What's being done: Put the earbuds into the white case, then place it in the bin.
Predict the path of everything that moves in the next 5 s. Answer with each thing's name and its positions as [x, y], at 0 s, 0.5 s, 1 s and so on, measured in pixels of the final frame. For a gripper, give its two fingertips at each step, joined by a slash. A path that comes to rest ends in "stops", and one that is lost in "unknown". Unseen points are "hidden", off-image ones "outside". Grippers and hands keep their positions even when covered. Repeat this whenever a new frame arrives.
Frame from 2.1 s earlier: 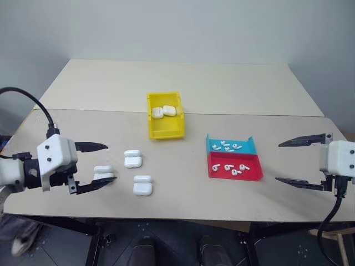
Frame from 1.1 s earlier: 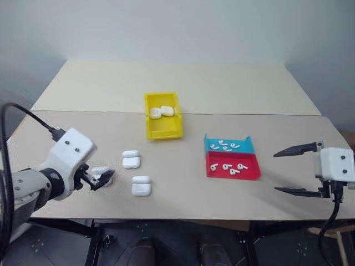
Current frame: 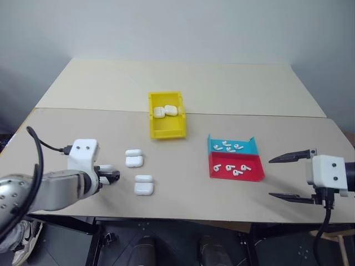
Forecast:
white earbud case: [105, 175] [108, 174] [108, 174] [108, 174] [108, 174] [104, 167] [118, 131] [158, 132] [173, 154] [170, 161] [170, 162]
left gripper: [95, 175]/[119, 175] [97, 173]/[120, 171] [98, 175]/[121, 174] [99, 177]/[123, 175] [99, 177]/[121, 177] [95, 171]/[116, 170] [108, 133]/[129, 138] [151, 127]/[168, 144] [169, 145]/[183, 168] [165, 152]/[180, 176] [165, 153]/[181, 177]
right gripper: [268, 162]/[268, 193] [269, 164]/[269, 196] [269, 165]/[268, 196] [267, 165]/[267, 196] [267, 165]/[267, 196] [268, 164]/[267, 196] [269, 147]/[266, 179] [262, 144]/[261, 174] [251, 155]/[252, 175] [245, 161]/[246, 173] [243, 162]/[243, 172]

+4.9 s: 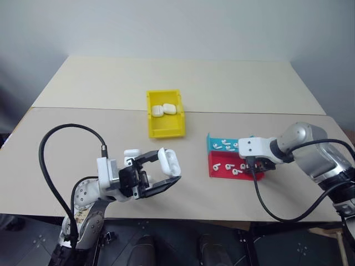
white earbud case: [170, 162] [170, 162] [170, 162] [181, 148] [192, 134] [197, 135] [198, 143] [199, 145] [199, 146] [199, 146] [176, 163]
white earbud: [244, 166] [244, 166] [244, 166] [247, 138] [250, 111] [238, 106] [211, 124] [204, 130] [204, 135] [204, 139] [180, 157]
left gripper: [165, 153]/[181, 177] [165, 154]/[181, 176] [166, 154]/[181, 177] [177, 141]/[192, 165] [188, 128]/[203, 153] [193, 129]/[207, 156] [195, 135]/[208, 165] [195, 136]/[209, 166] [195, 137]/[209, 167] [196, 138]/[209, 168] [174, 153]/[184, 180]
right gripper: [243, 162]/[243, 172] [243, 163]/[242, 171] [243, 164]/[243, 168] [245, 135]/[243, 143] [246, 105]/[243, 117] [234, 99]/[232, 114] [207, 117]/[207, 131] [200, 123]/[200, 138] [200, 125]/[200, 142] [200, 125]/[201, 145] [232, 108]/[231, 123]

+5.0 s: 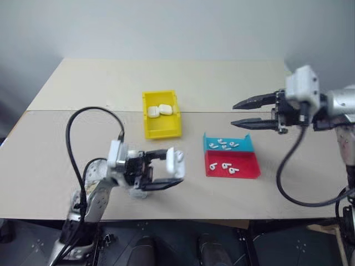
white earbud case: [176, 163] [170, 172] [172, 171] [172, 171] [173, 170] [174, 170] [174, 170] [175, 168] [186, 151] [204, 136] [204, 137]
white earbud: [180, 157] [172, 165] [174, 164] [175, 164] [176, 163] [176, 163] [176, 162] [177, 161] [188, 144] [206, 130] [207, 130]
white earbud: [234, 145] [235, 145] [233, 144] [233, 144] [233, 144] [233, 144] [233, 144] [234, 141] [247, 86] [243, 112] [219, 129]
left gripper: [174, 153]/[184, 180] [168, 162]/[178, 188] [169, 161]/[180, 187] [170, 161]/[181, 187] [171, 161]/[182, 186] [171, 160]/[182, 185] [172, 160]/[183, 185] [173, 158]/[184, 183] [183, 143]/[195, 168] [200, 129]/[214, 155] [200, 130]/[214, 155]
right gripper: [232, 108]/[231, 123] [227, 131]/[229, 140] [232, 136]/[233, 146] [231, 140]/[233, 147] [231, 140]/[232, 147] [231, 141]/[232, 147] [232, 141]/[232, 146] [233, 138]/[234, 144] [247, 83]/[243, 91] [243, 105]/[239, 116] [218, 122]/[215, 133]

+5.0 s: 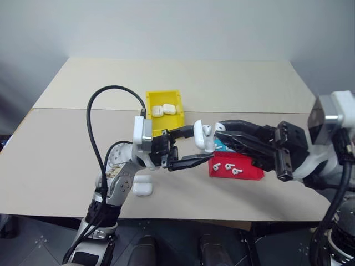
white earbud case: [204, 137] [205, 135] [205, 136] [207, 136] [211, 136] [214, 137] [213, 135] [203, 121] [176, 77] [169, 94] [163, 111]
white earbud: [219, 129] [214, 135] [212, 140] hidden hidden hidden hidden hidden hidden hidden hidden
left gripper: [200, 130]/[214, 155] [201, 128]/[215, 154] [201, 129]/[215, 155] [203, 129]/[216, 154] [206, 128]/[219, 152] [209, 127]/[222, 151] [208, 126]/[220, 151] [198, 112]/[211, 133] [165, 79]/[182, 86] [151, 104]/[165, 117] [137, 129]/[147, 149]
right gripper: [218, 122]/[215, 133] [214, 128]/[212, 139] [211, 134]/[209, 144] [205, 134]/[204, 142] [194, 131]/[199, 138] [184, 129]/[193, 133] [192, 133]/[192, 136] [206, 112]/[206, 115] [230, 108]/[229, 111] [250, 129]/[249, 132] [269, 150]/[269, 153]

